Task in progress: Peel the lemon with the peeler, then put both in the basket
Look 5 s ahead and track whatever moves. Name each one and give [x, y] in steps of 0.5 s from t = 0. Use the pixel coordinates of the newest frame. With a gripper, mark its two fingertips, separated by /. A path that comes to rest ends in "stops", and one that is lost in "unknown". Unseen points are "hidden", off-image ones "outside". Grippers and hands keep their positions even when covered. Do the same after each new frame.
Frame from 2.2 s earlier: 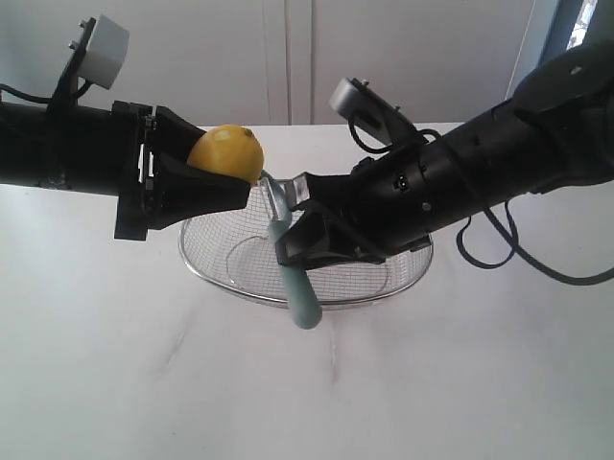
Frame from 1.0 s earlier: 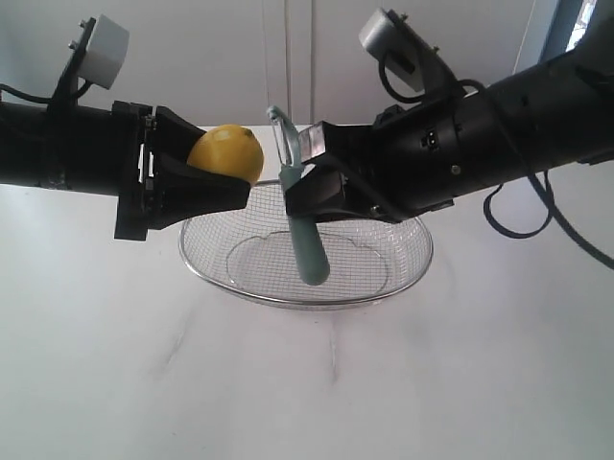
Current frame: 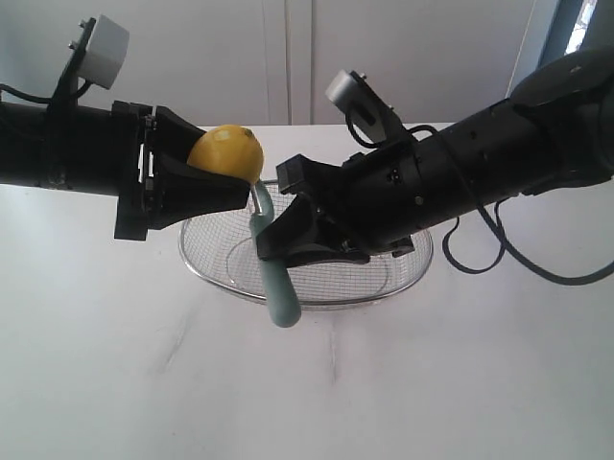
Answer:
teal peeler: [271, 247] [276, 215] [281, 182] [296, 180] [313, 202] [307, 238] [275, 255] [277, 240] [288, 204] [299, 175] [311, 182]
robot's right gripper: [258, 250]/[276, 258] [265, 221]/[283, 229] [272, 178]/[291, 187] [279, 180]/[298, 188] [305, 205]/[325, 209] [299, 253]/[319, 257] [262, 258]/[280, 263] [265, 248]/[284, 254] [286, 205]/[304, 211] [289, 181]/[308, 188] [303, 195]/[322, 199]

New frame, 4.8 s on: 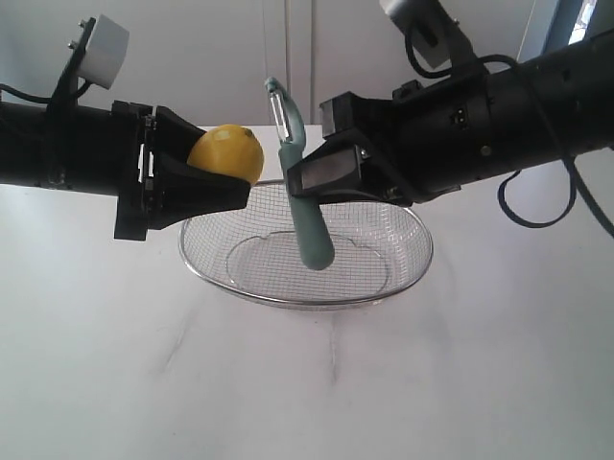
teal peeler: [299, 175] [328, 192] [334, 212] [308, 235] [285, 245] [285, 220] [294, 182] [307, 168] [328, 164] [346, 178] [346, 211]
robot's right gripper: [291, 183]/[309, 189] [321, 205]/[340, 205] [327, 219]/[346, 220] [311, 259]/[330, 262] [270, 249]/[288, 256] [273, 228]/[291, 235] [282, 183]/[301, 191] [305, 173]/[325, 179] [319, 163]/[338, 164] [343, 187]/[360, 183] [341, 224]/[357, 220]

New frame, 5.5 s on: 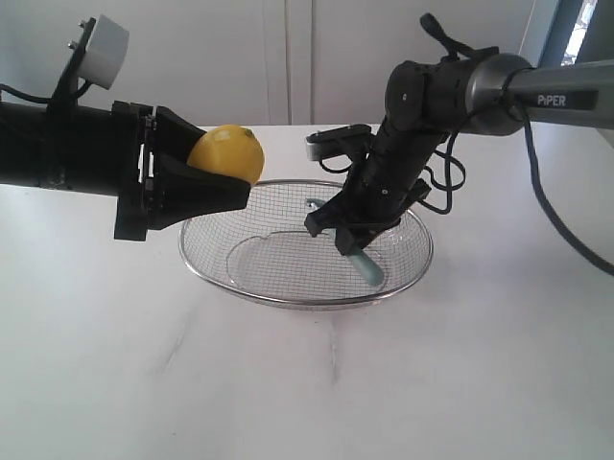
teal peeler: [345, 243] [338, 255] [304, 262] stops
robot's right gripper: [339, 250]/[354, 245] [327, 252]/[356, 244] [322, 254]/[359, 244] [339, 241]/[341, 240] [340, 235]/[340, 235] [408, 217]/[408, 217] [542, 207]/[542, 207] [600, 217]/[601, 217] outside outside outside

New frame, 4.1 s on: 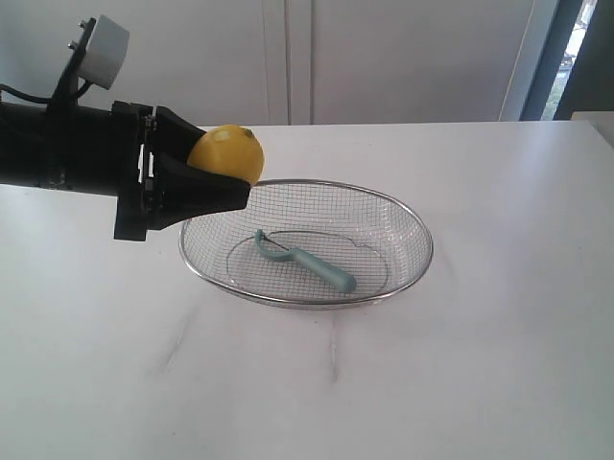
yellow lemon: [225, 158] [225, 158] [225, 158] [225, 158] [225, 158] [225, 163] [224, 164] [224, 164] [224, 164] [223, 171] [220, 200]
robot's left gripper: [241, 161]/[252, 196] [241, 161]/[252, 196] [241, 161]/[252, 196] [241, 161]/[252, 196] [241, 161]/[252, 196] [240, 166]/[251, 202] [240, 166]/[251, 202] [240, 166]/[251, 202] [240, 166]/[251, 202] [233, 168]/[248, 201] [221, 209]/[248, 242]

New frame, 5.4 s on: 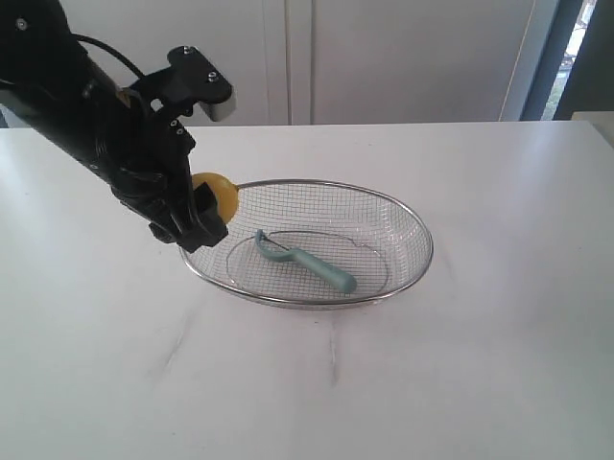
yellow lemon: [210, 200] [212, 190] [233, 209] [238, 243] [248, 249] [252, 249] [256, 249] [259, 256] stops
robot's left gripper: [187, 196]/[223, 237] [185, 179]/[225, 218] [216, 201]/[252, 236] [224, 234]/[256, 269] [232, 235]/[264, 269] [228, 227]/[271, 273] [221, 203]/[264, 252] [201, 215]/[209, 224] [197, 211]/[199, 213] [166, 209]/[169, 210] [90, 209]/[94, 209]

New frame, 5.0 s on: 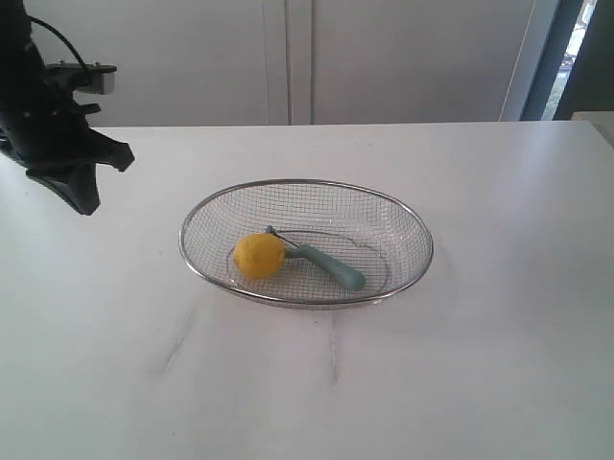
robot's left gripper: [90, 209]/[94, 209] [24, 188]/[28, 188] outside outside outside outside outside outside outside outside outside

